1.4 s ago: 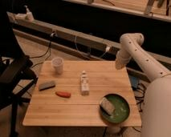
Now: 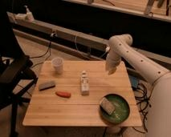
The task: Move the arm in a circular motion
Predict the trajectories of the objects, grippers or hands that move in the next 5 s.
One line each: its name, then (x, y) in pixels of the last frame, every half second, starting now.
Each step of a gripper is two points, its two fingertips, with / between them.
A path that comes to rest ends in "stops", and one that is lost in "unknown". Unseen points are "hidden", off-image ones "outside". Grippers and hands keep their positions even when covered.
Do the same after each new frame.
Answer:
robot's right gripper: (109, 75)/(107, 71) (110, 80)/(109, 79) (105, 92)/(105, 91) (94, 89)/(93, 89) (91, 79)/(90, 78) (100, 72)/(98, 70) (110, 73)/(105, 69) (107, 74)/(102, 69) (109, 75)/(104, 70) (110, 76)/(105, 71) (111, 77)/(106, 72)

